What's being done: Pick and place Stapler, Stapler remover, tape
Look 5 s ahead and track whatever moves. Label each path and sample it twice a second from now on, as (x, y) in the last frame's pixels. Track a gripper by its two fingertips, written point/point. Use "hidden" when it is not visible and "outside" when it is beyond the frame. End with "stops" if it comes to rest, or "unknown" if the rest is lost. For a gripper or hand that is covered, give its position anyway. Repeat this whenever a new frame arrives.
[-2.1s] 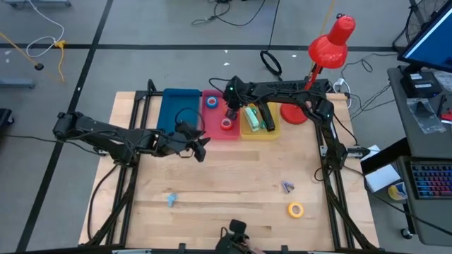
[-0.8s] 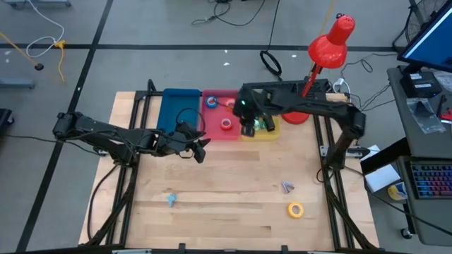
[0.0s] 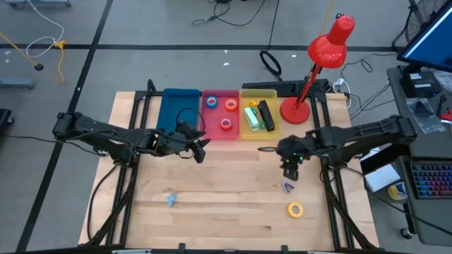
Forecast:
robot's right gripper: (280, 167)/(281, 161) (289, 179)/(290, 174) (294, 187)/(295, 182) (293, 186)/(294, 182) (291, 188)/(293, 184) (289, 188)/(291, 185) (289, 187)/(290, 185) (289, 187)/(290, 186) (290, 191)/(291, 187) (290, 193)/(292, 189) (284, 186)/(284, 181)

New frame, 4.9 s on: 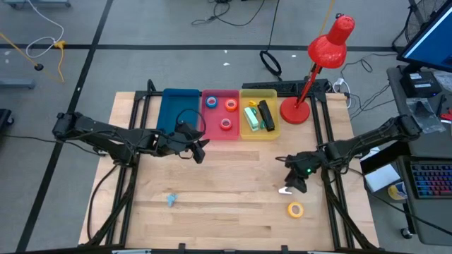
purple staple remover: (285, 190) (285, 190) (285, 190) (286, 189) (285, 187) (275, 177) (266, 166) (258, 160) (253, 160) (247, 163) (243, 165)
robot's left gripper: (206, 133)/(210, 140) (206, 133)/(210, 139) (206, 133)/(210, 139) (206, 133)/(210, 139) (206, 133)/(210, 139) (206, 133)/(211, 139) (207, 133)/(211, 139) (208, 132)/(213, 138) (217, 132)/(221, 138) (228, 143)/(230, 151) (231, 155)/(232, 165)
robot's right gripper: (285, 187)/(285, 182) (286, 187)/(284, 181) (286, 187)/(285, 182) (287, 185)/(287, 184) (287, 184)/(287, 184) (278, 178)/(278, 178) (262, 164)/(262, 164) (260, 153)/(260, 153) (259, 150)/(259, 150) (246, 159)/(246, 159) (244, 160)/(244, 160)

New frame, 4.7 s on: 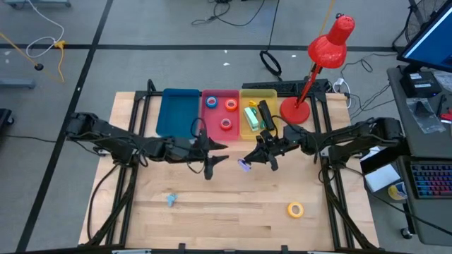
purple staple remover: (244, 165) (243, 165) (240, 165) (235, 165) (232, 166) (229, 163) (218, 157) (201, 138) (184, 117) (178, 109) (178, 105)
robot's left gripper: (228, 148)/(230, 156) (233, 156)/(234, 165) (233, 156)/(233, 166) (232, 157)/(233, 167) (232, 164)/(232, 166) (229, 163)/(229, 165) (219, 158)/(219, 160) (192, 126)/(193, 127) (178, 111)/(179, 111) (183, 112)/(184, 113) (185, 106)/(186, 107)
robot's right gripper: (244, 159)/(244, 159) (243, 161)/(243, 161) (237, 162)/(237, 162) (231, 163)/(231, 163) (231, 163)/(231, 163) (231, 158)/(230, 159) (234, 157)/(233, 158) stops

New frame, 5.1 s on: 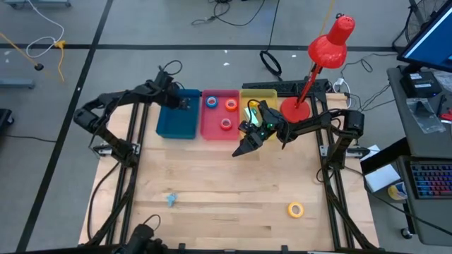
robot's left gripper: (184, 107)/(185, 107) (184, 108)/(185, 108) (183, 108)/(185, 108) (181, 102)/(183, 103) (185, 116)/(186, 117) (174, 160)/(175, 162) (166, 186)/(169, 188) (167, 195)/(169, 198) stops
robot's right gripper: (234, 155)/(233, 156) (234, 155)/(233, 156) (234, 155)/(233, 156) (234, 155)/(233, 156) (234, 155)/(233, 156) (235, 155)/(233, 155) (239, 165)/(236, 165) stops

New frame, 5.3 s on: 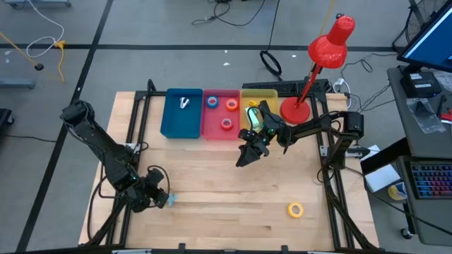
robot's left gripper: (165, 196)/(167, 198) (165, 195)/(168, 197) (167, 197)/(170, 199) (165, 204)/(168, 206) (167, 210)/(169, 211) (166, 209)/(169, 210) (165, 206)/(173, 208) (167, 201)/(174, 203) (165, 198)/(173, 201) (168, 195)/(176, 198) (169, 197)/(178, 199)

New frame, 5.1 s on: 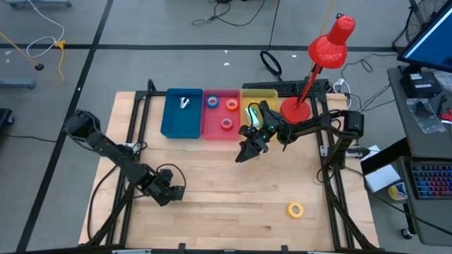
robot's left gripper: (169, 198)/(178, 199) (172, 198)/(175, 199) (183, 179)/(186, 179) (183, 129)/(186, 129) (185, 114)/(187, 114) (186, 119)/(189, 118) (187, 120)/(190, 120) (189, 118)/(192, 118) (188, 118)/(192, 118) (192, 110)/(194, 110) (192, 141)/(194, 142)

